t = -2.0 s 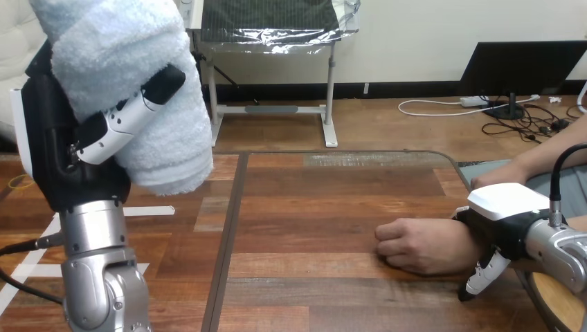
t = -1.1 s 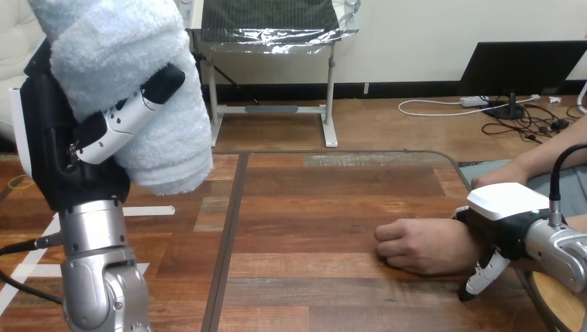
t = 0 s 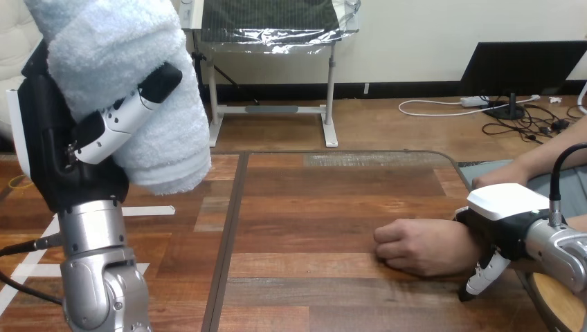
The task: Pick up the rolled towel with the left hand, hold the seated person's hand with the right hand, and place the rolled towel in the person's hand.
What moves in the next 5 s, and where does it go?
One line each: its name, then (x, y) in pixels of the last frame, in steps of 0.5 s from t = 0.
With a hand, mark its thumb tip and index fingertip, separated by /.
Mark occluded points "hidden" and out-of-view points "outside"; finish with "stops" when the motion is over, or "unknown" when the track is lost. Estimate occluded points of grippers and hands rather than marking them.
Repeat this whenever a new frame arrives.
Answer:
right robot hand: (462, 297)/(456, 218) (462, 297)/(456, 218) (463, 298)/(456, 219) (466, 299)/(459, 221) (474, 301)/(465, 222) (482, 302)/(471, 224) (489, 302)/(476, 224) stops

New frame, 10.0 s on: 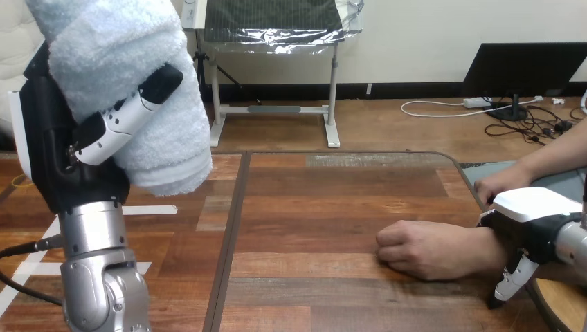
right robot hand: (492, 305)/(480, 227) (492, 305)/(480, 227) (492, 305)/(480, 227) (492, 305)/(480, 227) (492, 305)/(480, 227) (492, 305)/(480, 227) (492, 305)/(480, 227) (492, 305)/(480, 227) (496, 306)/(482, 227) (504, 306)/(486, 228) (501, 306)/(486, 229)

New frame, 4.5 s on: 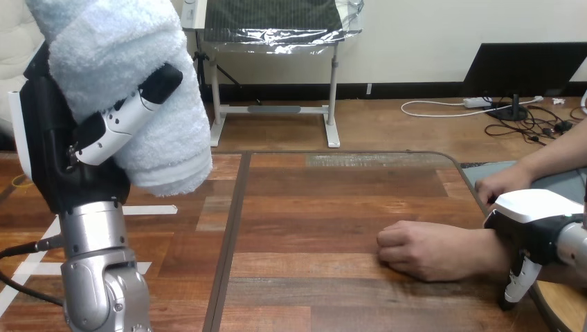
rolled light blue towel: (127, 88) (127, 88) (127, 88) (131, 90) (143, 97) (165, 116) (181, 125) (199, 127) (221, 132) (244, 136) (260, 151)
left robot hand: (176, 71)/(113, 20) (177, 71)/(114, 21) (178, 71)/(114, 21) (183, 74)/(119, 25) (190, 87)/(133, 42) (205, 107)/(154, 71) (217, 113)/(171, 81) (232, 114)/(189, 85) (251, 116)/(212, 92) (271, 118)/(236, 99) (284, 132)/(253, 118)
right robot hand: (504, 306)/(486, 228) (501, 306)/(486, 229) (499, 305)/(486, 230) (499, 303)/(486, 230) (497, 294)/(488, 221) (493, 279)/(485, 206) (489, 263)/(484, 190) (484, 253)/(479, 179) (475, 249)/(471, 174) (466, 245)/(462, 169) (449, 244)/(445, 168)
human hand on the left: (393, 232)/(379, 242) (393, 232)/(380, 241) (394, 232)/(380, 241) (395, 231)/(382, 238) (395, 225)/(382, 229) (387, 205)/(371, 210) (387, 174)/(365, 183) (382, 156)/(359, 166) (373, 152)/(348, 162) (364, 148)/(338, 159) (345, 153)/(316, 162)

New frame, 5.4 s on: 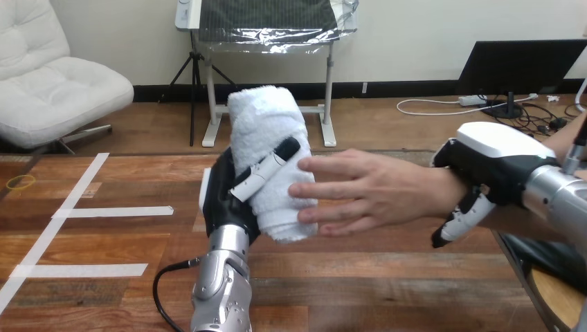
rolled light blue towel: (272, 162) (276, 171) (276, 174) (272, 174) (270, 174) (271, 175) (276, 176) (281, 174) (285, 170) (290, 166) (296, 161)
left robot hand: (295, 142)/(267, 134) (299, 149)/(271, 141) (299, 153)/(271, 145) (295, 152)/(267, 145) (293, 152)/(265, 145) (295, 152)/(266, 145) (299, 153)/(271, 146) (304, 152)/(276, 144) (309, 148)/(281, 139) (314, 145)/(285, 135) (320, 142)/(291, 129)
right robot hand: (435, 244)/(431, 168) (423, 247)/(421, 172) (417, 250)/(414, 177) (413, 252)/(409, 178) (410, 252)/(405, 178) (409, 251)/(405, 178) (410, 251)/(405, 178) (412, 251)/(408, 177) (414, 250)/(410, 177) (411, 246)/(411, 179) (406, 243)/(413, 182)
human hand on the left: (330, 157)/(299, 164) (314, 164)/(284, 178) (305, 166)/(276, 189) (301, 172)/(265, 197) (298, 176)/(258, 199) (300, 180)/(262, 199) (303, 181)/(270, 199) (307, 179)/(275, 197) (309, 177)/(279, 193) (313, 175)/(283, 189) (318, 172)/(288, 185)

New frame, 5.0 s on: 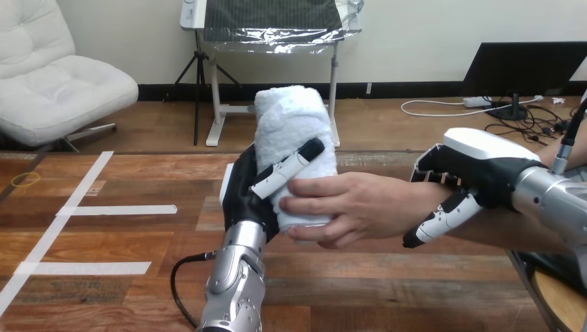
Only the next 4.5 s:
rolled light blue towel: (296, 161) (308, 152) (319, 138) (326, 137) (331, 136) (333, 136) (334, 136) (335, 137) (339, 138) (341, 139)
left robot hand: (320, 142)/(291, 129) (329, 134)/(302, 119) (333, 109)/(309, 99) (309, 93)/(310, 83) (288, 78)/(303, 65) (267, 62)/(290, 48) (239, 70)/(271, 50) (206, 88)/(246, 61) (179, 126)/(230, 90) (165, 167)/(223, 124)
right robot hand: (406, 243)/(413, 182) (405, 239)/(418, 183) (404, 224)/(418, 174) (407, 210)/(417, 165) (413, 192)/(418, 149) (420, 172)/(420, 129) (443, 149)/(433, 108) (468, 138)/(445, 95) (490, 154)/(450, 98) (530, 186)/(461, 106)
human hand on the left: (318, 172)/(288, 185) (328, 168)/(300, 178) (338, 159)/(310, 163) (344, 159)/(316, 163) (348, 160)/(320, 164) (351, 161)/(323, 166) (353, 162)/(324, 168) (355, 164)/(325, 170) (360, 165)/(329, 172) (362, 166)/(331, 174)

